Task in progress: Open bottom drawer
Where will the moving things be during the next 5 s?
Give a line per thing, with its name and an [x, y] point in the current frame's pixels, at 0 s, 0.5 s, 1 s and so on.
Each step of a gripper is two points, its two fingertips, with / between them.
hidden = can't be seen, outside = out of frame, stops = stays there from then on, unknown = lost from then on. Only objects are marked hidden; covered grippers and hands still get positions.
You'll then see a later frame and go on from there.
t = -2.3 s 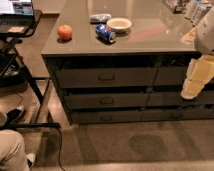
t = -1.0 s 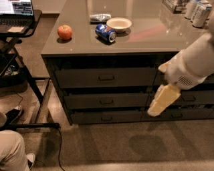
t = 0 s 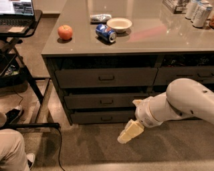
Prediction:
robot gripper: [120, 141]/[134, 102] [115, 140]/[131, 103] [106, 146]/[123, 113] [99, 153]/[116, 123] [98, 153]/[115, 124] [99, 149]/[117, 122] [103, 145]/[119, 121] [105, 135]/[115, 123] [109, 126]/[112, 124] [112, 122]/[113, 120] [113, 118]/[115, 117]

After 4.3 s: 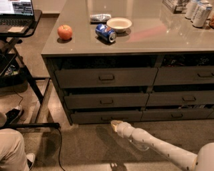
robot gripper: [112, 123]/[112, 121] [113, 119]/[114, 118] [113, 118]/[115, 117] [114, 116]/[116, 115] [114, 113]/[116, 112] [114, 110]/[116, 109] stops

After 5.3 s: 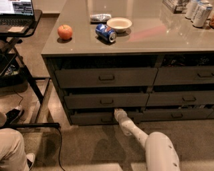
robot gripper: [115, 110]/[118, 109] [116, 110]/[118, 109] [116, 111]/[119, 110] [113, 112]/[115, 111] [103, 112]/[104, 110] [110, 113]/[112, 111] [123, 118]/[125, 116] [127, 119]/[128, 117] [128, 122]/[130, 120] [124, 124]/[126, 121] [120, 117]/[123, 116]

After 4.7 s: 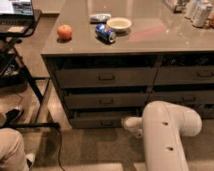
dark gray drawer with handle: [107, 120] [107, 120] [107, 120] [107, 120] [107, 120] [107, 120] [107, 121] [107, 122] [107, 123] [107, 125] [107, 126]
robot gripper: [122, 122]/[124, 120] [120, 115]/[122, 114] [119, 113]/[121, 112] [118, 113]/[120, 112] [118, 113]/[120, 112] [119, 114]/[121, 113] [120, 116]/[122, 115] [120, 118]/[123, 117] [122, 121]/[124, 120] [123, 124]/[125, 123] [124, 125]/[126, 124]

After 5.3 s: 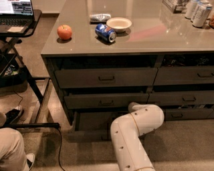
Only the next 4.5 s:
robot gripper: [124, 128]/[127, 127] [125, 132]/[128, 131] [127, 133]/[129, 132] [127, 133]/[129, 132] [126, 132]/[128, 131] [125, 131]/[127, 130] [124, 131]/[126, 130] [124, 130]/[126, 129] [124, 128]/[127, 127] [123, 120]/[125, 119]

